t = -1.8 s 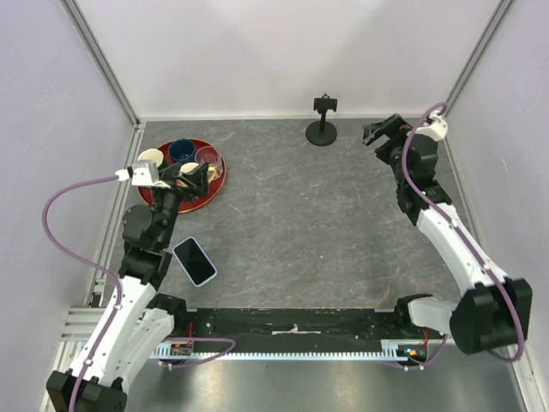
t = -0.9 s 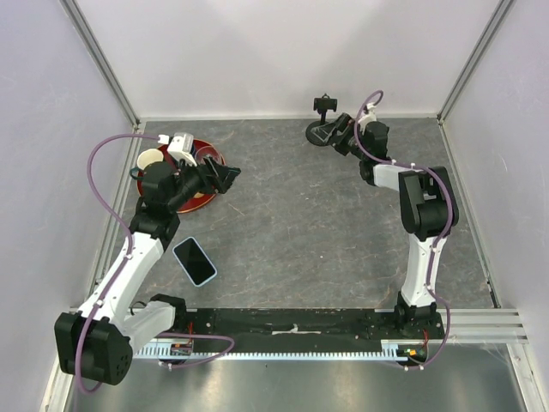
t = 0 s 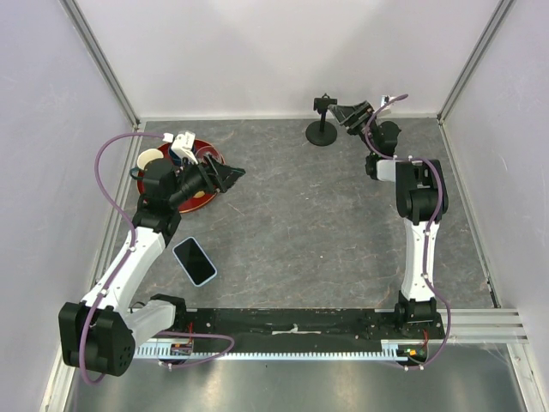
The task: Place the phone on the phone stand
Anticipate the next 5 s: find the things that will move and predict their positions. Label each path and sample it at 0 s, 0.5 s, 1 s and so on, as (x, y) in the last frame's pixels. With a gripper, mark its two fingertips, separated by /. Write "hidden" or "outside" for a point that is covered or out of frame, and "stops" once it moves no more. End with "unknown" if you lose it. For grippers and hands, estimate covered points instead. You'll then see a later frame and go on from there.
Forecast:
black phone stand: (322, 124) (322, 124) (322, 124) (322, 124) (322, 124) (321, 142) (308, 180) (301, 205) (301, 210) stops
robot's left gripper: (230, 169)/(243, 170) (231, 170)/(243, 170) (233, 171)/(244, 171) (233, 172)/(244, 172) (234, 173)/(244, 173) (230, 172)/(240, 171) (231, 172)/(239, 171) (230, 172)/(239, 171) (228, 174)/(241, 170) (194, 182)/(213, 171) (187, 242)/(208, 222)
robot's right gripper: (330, 108)/(338, 114) (322, 112)/(332, 115) (323, 110)/(331, 113) (324, 108)/(331, 109) (326, 109)/(330, 110) (327, 121)/(331, 122) (307, 159)/(312, 159) (306, 192)/(311, 191) (304, 201)/(319, 196) (316, 200)/(339, 195) (323, 198)/(346, 195)

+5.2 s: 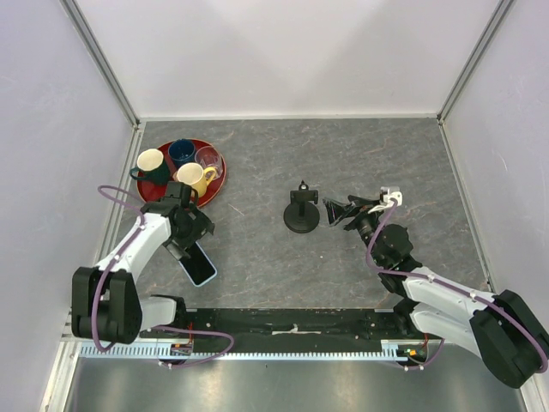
phone with light blue case: (195, 261) (195, 261) (195, 261) (195, 261) (197, 258) (201, 235) (219, 184) (227, 160) (235, 169) stops
robot's left gripper: (189, 254)/(209, 234) (182, 261)/(202, 240) (180, 266)/(200, 245) (184, 272)/(203, 251) (189, 267)/(201, 252) (191, 239)/(206, 224) (217, 176)/(230, 171) (221, 169)/(234, 164) (230, 167)/(242, 167) (232, 169)/(245, 170) (232, 169)/(245, 170)
robot's right gripper: (326, 198)/(348, 195) (328, 197)/(351, 194) (329, 198)/(351, 194) (328, 199)/(351, 195) (327, 200)/(350, 197) (332, 198)/(356, 197) (336, 198)/(361, 199) (333, 185)/(361, 191) (245, 158)/(271, 154) (219, 152)/(242, 146) (230, 149)/(253, 145)

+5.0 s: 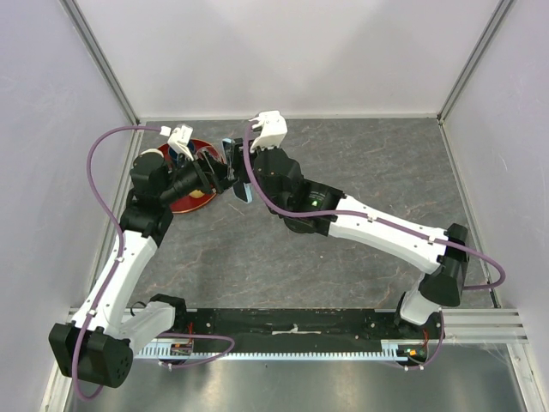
phone with light blue case: (238, 171) (238, 172) (268, 174) (297, 177) (290, 197) (280, 206) (273, 215) (270, 214) (271, 211) (270, 211) (270, 217)
robot's left gripper: (232, 169)/(245, 171) (233, 170)/(246, 172) (233, 171)/(246, 172) (249, 172)/(252, 188) (276, 205)/(267, 227) (279, 214)/(273, 229) (278, 214)/(274, 227) (278, 215)/(278, 216) (277, 212)/(277, 213) (278, 211)/(278, 212) (279, 207)/(277, 220)
robot's right gripper: (229, 150)/(252, 146) (231, 145)/(242, 143) (233, 146)/(236, 145) (302, 147)/(305, 146) (294, 172)/(294, 169) (284, 178)/(284, 175) (268, 194)/(268, 191) (269, 208)/(281, 184) (270, 254)/(276, 234) (267, 236)/(270, 227) (268, 239)/(268, 237)

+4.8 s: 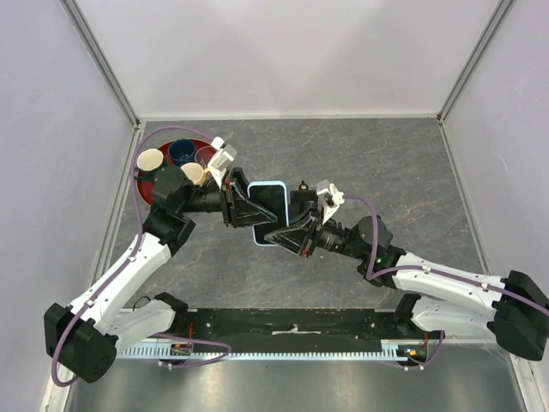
phone with light blue case: (269, 213) (273, 226) (276, 230) (276, 230) (274, 229) (274, 229) (254, 199) (252, 200) (253, 201) (255, 203) (267, 210)
robot's left gripper: (278, 210)/(277, 217) (278, 210)/(276, 219) (278, 213)/(276, 220) (277, 214)/(276, 219) (277, 214)/(277, 217) (278, 212)/(277, 214) (248, 181)/(250, 182) (247, 183)/(249, 183) (248, 184)/(250, 184) (250, 186)/(252, 186) (265, 194)/(266, 195)
robot's right gripper: (266, 234)/(266, 232) (274, 245)/(275, 243) (276, 251)/(276, 249) (277, 249)/(277, 247) (275, 249)/(276, 247) (275, 247)/(285, 227) (322, 223)/(350, 218) (314, 211)/(331, 208) (310, 199)/(319, 197) (316, 194)/(317, 194) (316, 193)/(316, 193)

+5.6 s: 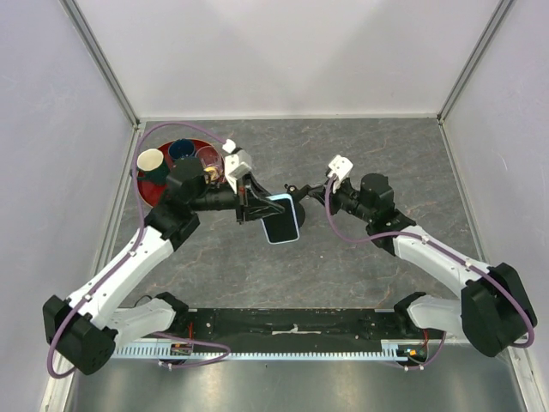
phone with light blue case: (280, 219) (303, 206) (316, 196) (311, 199) (308, 201) (306, 200) (301, 199) (305, 204) hidden (278, 211) (276, 223)
black phone stand: (290, 209) (287, 210) (287, 209) (287, 209) (287, 209) (288, 209) (287, 210) (287, 212) hidden (267, 213) (270, 223)
robot's left gripper: (284, 205)/(284, 208) (310, 196)/(310, 199) (324, 190)/(324, 193) (317, 193)/(317, 195) (313, 193)/(313, 196) (309, 190)/(309, 192) (303, 186)/(305, 187) (304, 180)/(307, 181) (279, 173)/(282, 174) (277, 205)/(279, 206) (277, 218)/(279, 220)
robot's right gripper: (311, 191)/(311, 191) (307, 188)/(307, 188) (308, 189)/(308, 189) (307, 189)/(307, 189) (308, 189)/(308, 189) (312, 189)/(312, 189) (315, 192)/(315, 192) (315, 198)/(315, 198) (315, 191)/(326, 189) (287, 232)/(300, 208) (278, 234)/(283, 213)

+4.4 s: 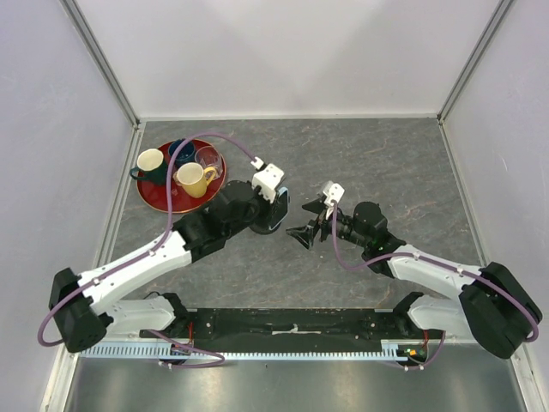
phone with light blue case: (278, 209) (277, 223) (275, 227) (275, 230) (273, 219) (273, 220) (274, 221) (273, 218) (276, 213) (306, 199) (347, 189)
black phone stand: (267, 212) (270, 222) (270, 226) (274, 232) (280, 233) (280, 233) (280, 233) (280, 231) (283, 228) (305, 215) (340, 208)
robot's left gripper: (278, 202)/(280, 204) (278, 217)/(279, 220) (276, 220)/(277, 222) (276, 222)/(277, 225) (256, 200)/(272, 223) (246, 192)/(265, 214) stops
robot's right gripper: (287, 230)/(302, 207) (278, 234)/(284, 211) (279, 231)/(280, 222) (279, 235)/(283, 226) (280, 229)/(285, 222) (280, 233)/(288, 220) (279, 234)/(290, 214) (278, 224)/(283, 215) (280, 220)/(284, 214) (305, 208)/(311, 204) (348, 196)/(355, 196)

